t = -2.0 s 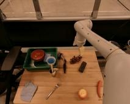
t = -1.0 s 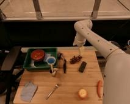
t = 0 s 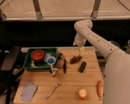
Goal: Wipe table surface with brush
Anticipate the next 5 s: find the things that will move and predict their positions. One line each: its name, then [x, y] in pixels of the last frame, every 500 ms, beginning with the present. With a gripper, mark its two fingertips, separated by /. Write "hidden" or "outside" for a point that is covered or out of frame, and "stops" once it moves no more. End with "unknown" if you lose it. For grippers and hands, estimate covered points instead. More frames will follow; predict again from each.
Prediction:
black-handled dish brush: [63, 62] [63, 62] [63, 62] [63, 62] [63, 62] [63, 62] [63, 62] [63, 62] [65, 63] [67, 63] [72, 65]
robot's right gripper: [81, 56]/[74, 47] [80, 56]/[74, 46] [74, 57]/[70, 47] [68, 58]/[68, 48] [68, 58]/[68, 48] [63, 61]/[66, 51] [62, 61]/[65, 52] [62, 63]/[66, 55] [62, 64]/[65, 58] [64, 61]/[65, 60] [69, 62]/[70, 61]

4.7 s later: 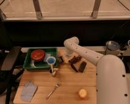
black-handled dish brush: [68, 64] [74, 66] [78, 67] [77, 69] [76, 71] [77, 71] [76, 68] [72, 67] [75, 69] [80, 68] [76, 67]
bunch of dark red grapes: [76, 59] [79, 60] [80, 60] [80, 60] [79, 60] stops
black rectangular block: [82, 67] [85, 67] [86, 66] [86, 66] [86, 66] [86, 66] [86, 66] [86, 65] [86, 65] [86, 65] [86, 69]
robot's right gripper: [66, 61]/[66, 60] [72, 63]/[73, 62] [75, 66]/[75, 65] [74, 66]/[74, 65] [71, 70]/[71, 69] [74, 70]/[74, 69] [75, 64]/[75, 64] [68, 65]/[68, 65] [71, 67]/[71, 67] [78, 66]/[78, 66] [73, 65]/[73, 65]

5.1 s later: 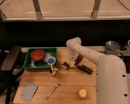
black-handled dish brush: [75, 67] [73, 70] [80, 71] [77, 67] [79, 68] [81, 69] [79, 69] [73, 69] [74, 72] [74, 71] [72, 70]
black rectangular block: [87, 69] [86, 70] [87, 70] [86, 68] [86, 68] [86, 68] [86, 67] stops
robot's right gripper: [71, 65]/[71, 65] [70, 69]/[70, 68] [77, 69]/[76, 69] [73, 66]/[73, 65] [69, 68]/[69, 68] [76, 69]/[76, 69] [77, 67]/[77, 66] [69, 68]/[69, 67] [69, 70]/[69, 70] [78, 70]/[77, 69] [76, 67]/[75, 66]

